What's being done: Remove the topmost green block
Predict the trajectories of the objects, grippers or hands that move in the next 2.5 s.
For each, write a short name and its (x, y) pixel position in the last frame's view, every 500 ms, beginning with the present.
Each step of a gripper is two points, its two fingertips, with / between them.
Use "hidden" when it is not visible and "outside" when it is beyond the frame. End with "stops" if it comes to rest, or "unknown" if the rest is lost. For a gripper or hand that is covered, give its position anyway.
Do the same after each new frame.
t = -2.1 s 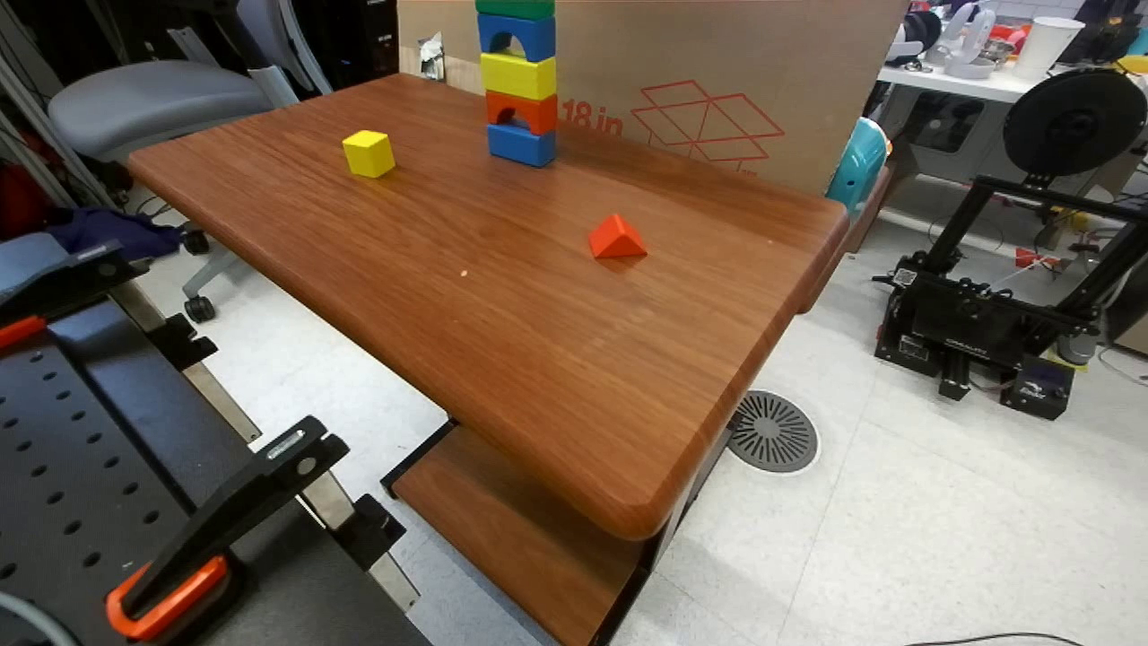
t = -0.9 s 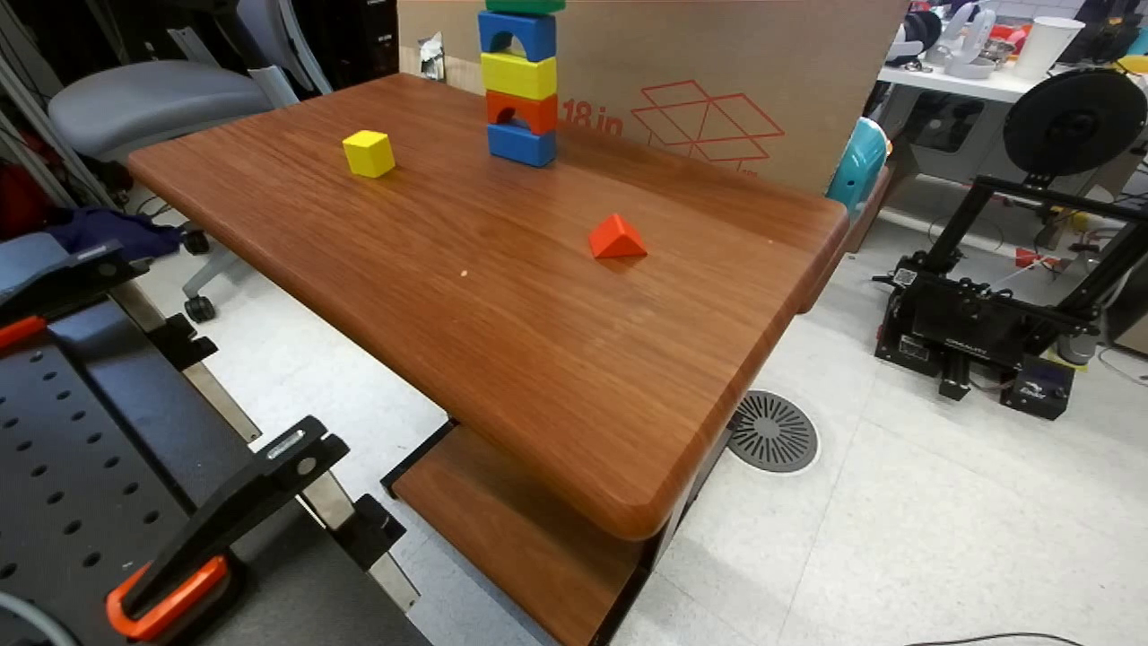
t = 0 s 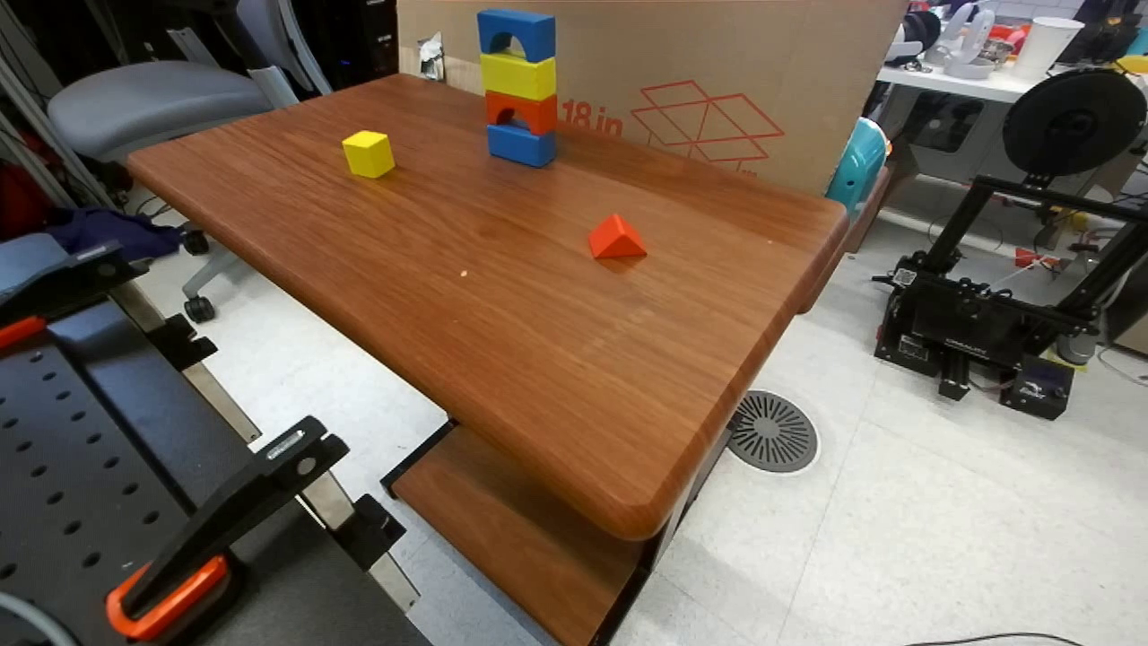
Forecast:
green rectangular block: hidden (393, 48) (399, 93) (404, 107) (408, 118) (411, 127)
black robot gripper: outside (356, 45)/(418, 50) (363, 90)/(424, 95) (368, 102)/(428, 108) (370, 101)/(437, 107) (371, 101)/(445, 106)

